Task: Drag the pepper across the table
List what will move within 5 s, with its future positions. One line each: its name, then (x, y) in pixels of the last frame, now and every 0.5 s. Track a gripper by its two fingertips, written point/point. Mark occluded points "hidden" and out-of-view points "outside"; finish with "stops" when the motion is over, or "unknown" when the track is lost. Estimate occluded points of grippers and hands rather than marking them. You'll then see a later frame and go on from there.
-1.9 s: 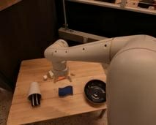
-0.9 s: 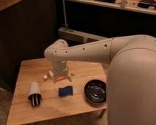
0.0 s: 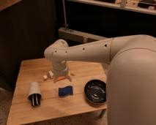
robot's right gripper: (55, 81)/(70, 80) (55, 81)/(70, 80) (55, 81)/(70, 80) (56, 77)/(70, 73) (59, 76)/(69, 66) (63, 75)/(70, 63) (62, 75)/(68, 63) (64, 80)/(66, 66) (68, 79)/(69, 67) (67, 80)/(68, 68) (66, 82)/(66, 71)

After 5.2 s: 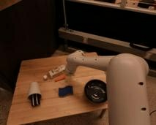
orange pepper: (63, 77) (63, 77) (63, 77) (63, 77) (63, 77) (63, 77) (63, 78) (62, 80) (62, 84) (62, 89) (60, 93)
blue sponge: (66, 91) (66, 91) (66, 91) (66, 91) (66, 91) (66, 91) (66, 91) (66, 91) (66, 92) (66, 94) (66, 96)
robot's right gripper: (65, 82)/(65, 71) (65, 81)/(65, 70) (65, 81)/(65, 70) (65, 80)/(66, 70) (65, 80)/(66, 70) (65, 77)/(66, 73) (66, 77)/(66, 73) (66, 79)/(66, 75) (65, 83)/(65, 78) (65, 88)/(65, 83) (64, 91)/(63, 87)

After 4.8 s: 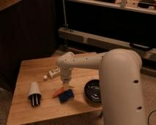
orange pepper: (61, 91) (59, 95) (59, 96) (59, 101) (60, 104) (62, 103) (63, 96) (63, 89) (63, 84) (64, 82) (67, 81)
robot's right gripper: (64, 89)/(64, 85) (64, 94)/(63, 89) (64, 94)/(63, 90) (64, 98)/(63, 93) (66, 102)/(64, 97) (68, 100)/(67, 95) (69, 96)/(69, 91) (67, 87)/(67, 83) (66, 83)/(66, 79) (68, 82)/(68, 78) (70, 82)/(71, 78)

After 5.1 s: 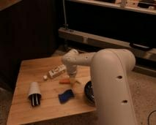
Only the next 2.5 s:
orange pepper: (68, 81) (74, 81) (79, 80) (83, 79) (86, 78) (89, 77)
robot's right gripper: (72, 82)/(73, 77) (78, 81)/(78, 77) (82, 81)/(83, 76) (86, 79)/(87, 75) (89, 78)/(90, 74) (92, 76)/(93, 72)

